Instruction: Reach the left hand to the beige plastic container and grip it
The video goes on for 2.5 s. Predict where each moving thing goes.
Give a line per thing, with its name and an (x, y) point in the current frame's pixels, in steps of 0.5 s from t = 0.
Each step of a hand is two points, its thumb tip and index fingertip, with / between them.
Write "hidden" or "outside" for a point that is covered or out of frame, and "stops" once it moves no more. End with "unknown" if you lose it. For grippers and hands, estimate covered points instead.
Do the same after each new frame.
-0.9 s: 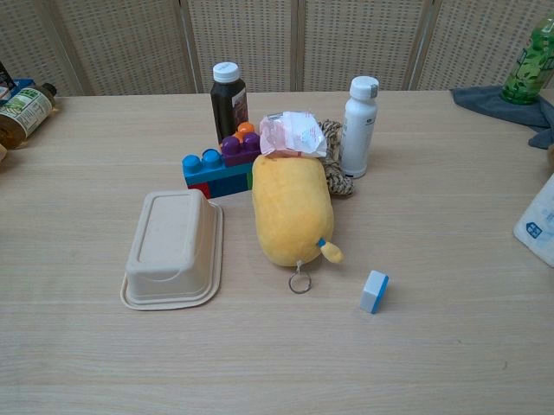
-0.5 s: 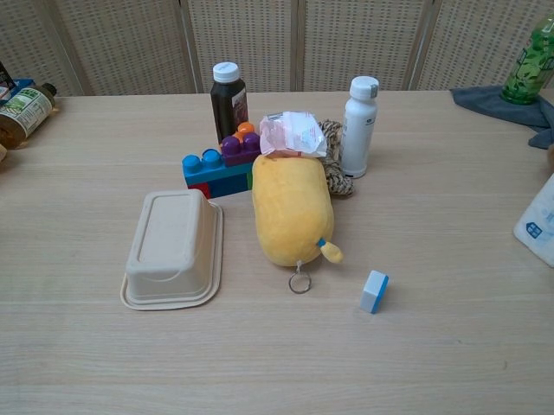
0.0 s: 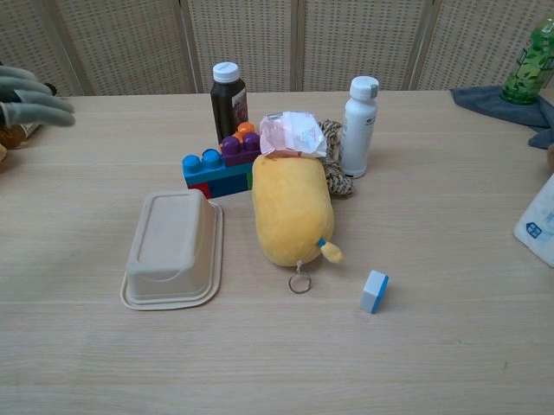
beige plastic container: (173, 251) (173, 251) (175, 251) (177, 251) (178, 220) (177, 159)
robot hand: (0, 180)/(74, 121) (62, 255)/(170, 204) (104, 268)/(211, 225) (134, 274)/(229, 239) (140, 249)/(218, 215) (136, 195)/(220, 153)

